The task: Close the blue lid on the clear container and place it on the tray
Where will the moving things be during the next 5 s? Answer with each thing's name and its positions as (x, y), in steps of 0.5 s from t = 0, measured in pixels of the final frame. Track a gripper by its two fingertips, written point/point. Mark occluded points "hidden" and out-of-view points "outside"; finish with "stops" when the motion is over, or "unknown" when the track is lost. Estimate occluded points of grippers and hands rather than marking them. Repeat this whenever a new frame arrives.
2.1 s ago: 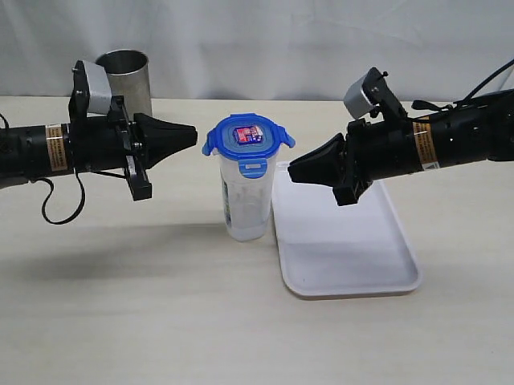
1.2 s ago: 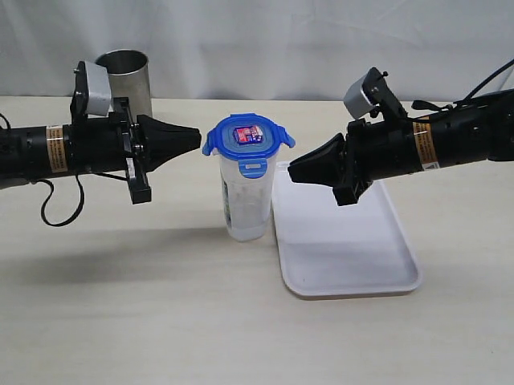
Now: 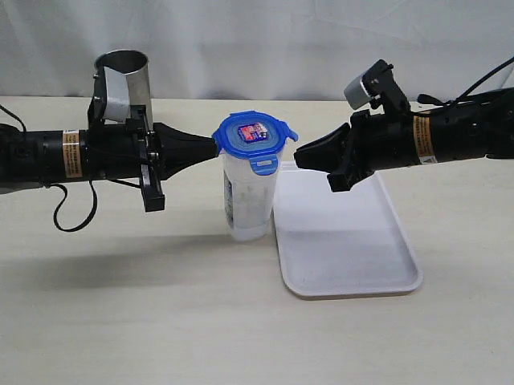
robot's left gripper: (216, 148)/(216, 148) (206, 144)/(206, 144) (204, 137)/(204, 137) (203, 137)/(203, 137) (200, 135)/(200, 135) (192, 173)/(206, 206) (233, 164)/(257, 215) (255, 170)/(279, 222) stops
robot's right gripper: (295, 157)/(297, 155) (301, 146)/(303, 144) (288, 85)/(290, 84) (243, 123)/(245, 122) (244, 129)/(246, 128) stops

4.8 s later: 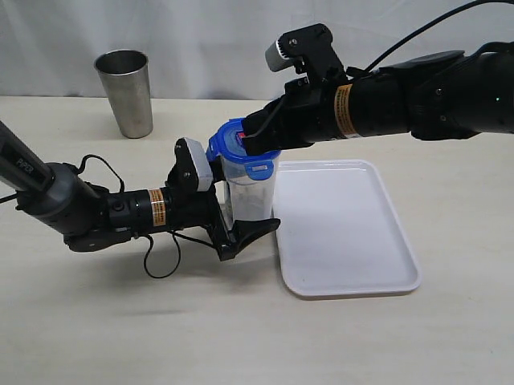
clear container with blue lid: (250, 175) (250, 175) (251, 176) (251, 177) (248, 178) (247, 182) (251, 189) (250, 189) (250, 188) (247, 187) (243, 187)
robot's left gripper: (257, 169)/(281, 223) (257, 169)/(281, 223) (258, 173)/(277, 211) (259, 174)/(277, 212) (252, 171)/(271, 206) (259, 182)/(272, 221) (262, 187)/(273, 226) stops
robot's right gripper: (243, 129)/(245, 128) (243, 129)/(245, 128) (242, 130)/(244, 128) (235, 128)/(251, 120) (291, 56)/(323, 54) (411, 78)/(435, 82) (335, 83)/(359, 91) (272, 138)/(293, 143) (269, 157)/(290, 163) (264, 157)/(285, 164) (252, 170)/(273, 177)

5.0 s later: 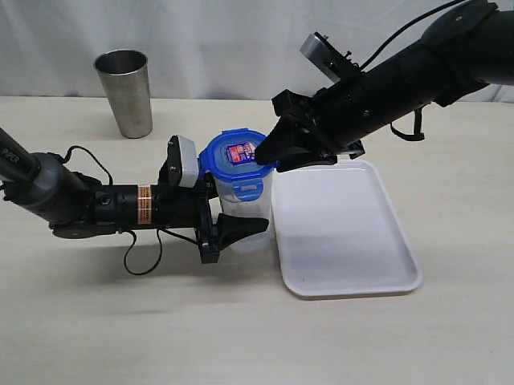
robot's right gripper: (252, 170)/(273, 177) (246, 172)/(273, 180) (264, 160)/(295, 160) (258, 102)/(287, 92) (263, 175)/(269, 137) (265, 195)/(267, 157) (255, 194)/(255, 161) (233, 208)/(232, 165) (251, 216)/(253, 168) (259, 215)/(261, 172) (258, 196)/(262, 148)

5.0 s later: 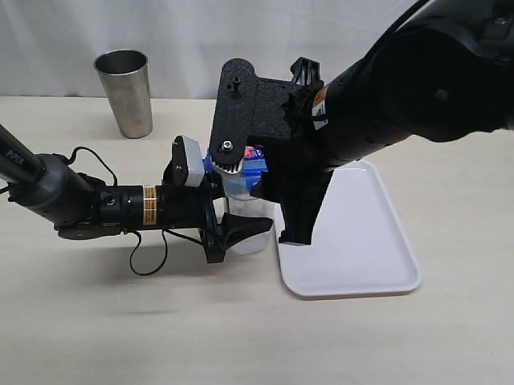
clear container with blue lid: (246, 188) (246, 188) (244, 186) (241, 184) (239, 182) (241, 181) (246, 180) (248, 180) (250, 179) stops
robot's left gripper: (260, 187)/(273, 223) (260, 187)/(273, 223) (260, 187)/(273, 223) (256, 184)/(270, 219) (255, 182)/(269, 216) (255, 182)/(269, 216) (257, 183)/(271, 218) (254, 179)/(267, 216) (253, 179)/(267, 214) stops
robot's right gripper: (258, 196)/(262, 148) (258, 199)/(258, 164) (260, 191)/(259, 161) (255, 191)/(253, 164) (252, 181)/(252, 154) (251, 192)/(251, 154) (226, 113)/(258, 92) (206, 147)/(239, 132) (219, 148)/(250, 133) (230, 149)/(250, 137) (234, 155)/(252, 137)

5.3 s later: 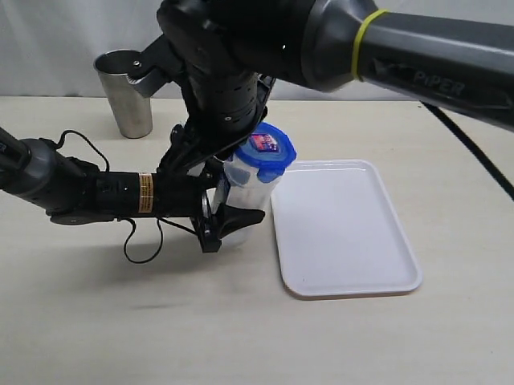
clear container with blue lid: (252, 180) (256, 191) (257, 211) (256, 210) (256, 210) (256, 211) (256, 210) (253, 212) (248, 217) (249, 236) (246, 213)
robot's left gripper: (253, 178)/(266, 214) (265, 182)/(267, 231) (274, 195)/(268, 248) (271, 201)/(264, 253) (273, 197)/(266, 249) (273, 197)/(267, 249) (272, 197)/(266, 249) (269, 199)/(263, 250) (269, 202)/(262, 254) (267, 205)/(257, 259) (267, 196)/(263, 248)
robot's right gripper: (220, 154)/(237, 134) (215, 122)/(249, 87) (263, 176)/(273, 143) (280, 203)/(284, 169) (249, 190)/(253, 154) (258, 203)/(260, 173) (266, 211)/(266, 180) (261, 203)/(262, 173) (252, 223)/(254, 194) (254, 247)/(256, 222) (240, 192)/(247, 168)

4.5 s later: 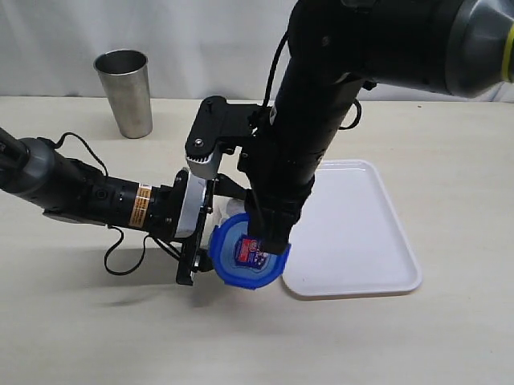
clear container with blue lid: (249, 236) (246, 213) (244, 191) (244, 174) (247, 176) (256, 172) (283, 141) (299, 146) (297, 142) (290, 135) (284, 128)
robot's left gripper: (267, 205)/(257, 259) (267, 196)/(263, 248) (269, 189)/(271, 237) (262, 171)/(275, 205) (264, 172)/(277, 206) (270, 182)/(286, 216) (280, 128)/(296, 170) (301, 114)/(293, 161) (293, 114)/(273, 155) (282, 99)/(256, 138) (296, 107)/(264, 142)
robot's right gripper: (254, 247)/(256, 222) (240, 192)/(247, 168) (249, 125)/(263, 102) (288, 116)/(290, 112) (381, 106)/(385, 102) (501, 166)/(505, 161) outside outside outside outside outside

